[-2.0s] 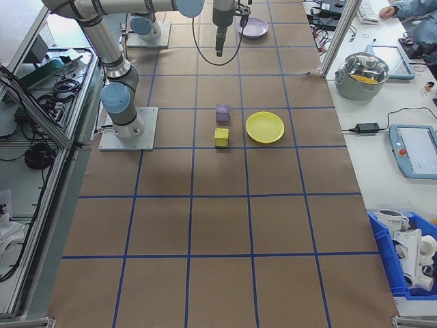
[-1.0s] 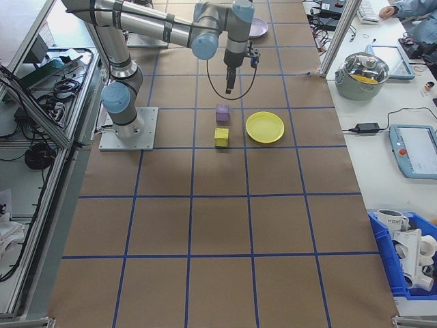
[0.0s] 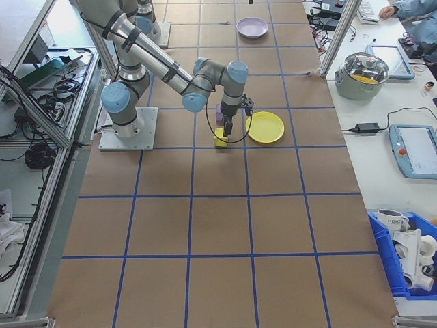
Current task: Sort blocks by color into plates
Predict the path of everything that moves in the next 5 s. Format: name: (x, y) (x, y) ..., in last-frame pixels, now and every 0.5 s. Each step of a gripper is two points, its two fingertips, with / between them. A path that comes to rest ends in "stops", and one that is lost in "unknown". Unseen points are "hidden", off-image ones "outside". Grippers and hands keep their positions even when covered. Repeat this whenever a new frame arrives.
yellow block: (221, 137) (221, 137) (232, 133) (246, 129) (258, 124) stops
purple block: (223, 113) (223, 113) (223, 113) (223, 113) (223, 113) (223, 113) (223, 113) (223, 112) (223, 107) (222, 96) (220, 79)
robot's right gripper: (225, 122)/(226, 136) (221, 136)/(221, 137) (228, 128)/(229, 129) (252, 117)/(252, 119) (258, 113)/(259, 127) (259, 107)/(260, 121) (243, 95)/(242, 109) (227, 103)/(226, 114) (224, 112)/(224, 113) (225, 90)/(225, 91) (221, 64)/(221, 65)

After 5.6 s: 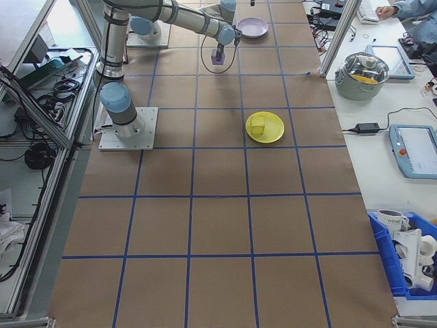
purple block: (218, 57) (217, 59) (216, 61) (216, 61) (216, 61) (216, 61) (216, 61) (216, 61) (220, 56) (225, 49) (231, 40)
robot's left gripper: outside/(253, 6) outside/(253, 8) outside/(252, 8) (241, 17)/(241, 27) (230, 35)/(228, 44) (221, 43)/(218, 53) (219, 49)/(215, 59) (218, 55)/(215, 63) (216, 61)/(216, 61) (217, 57)/(217, 57) (232, 37)/(232, 37)
robot's right gripper: (222, 51)/(219, 62) (226, 48)/(223, 59) (238, 46)/(237, 57) (228, 34)/(229, 46) (225, 31)/(226, 43) (224, 37)/(225, 49) (229, 33)/(230, 46) (230, 37)/(231, 49) (229, 39)/(231, 51) stops

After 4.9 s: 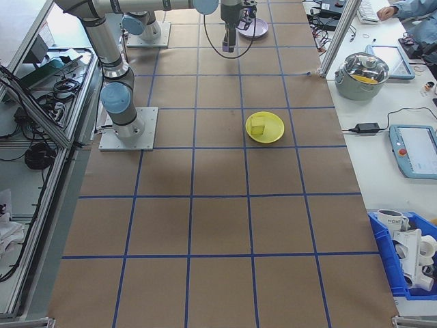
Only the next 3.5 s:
purple block: (228, 44) (242, 27) (252, 15) (252, 17) (250, 20) stops
robot's left gripper: (228, 44)/(228, 44) (247, 18)/(247, 18) (255, 10)/(253, 15) (256, 9)/(252, 17) (256, 7)/(255, 17) outside/(257, 10) stops

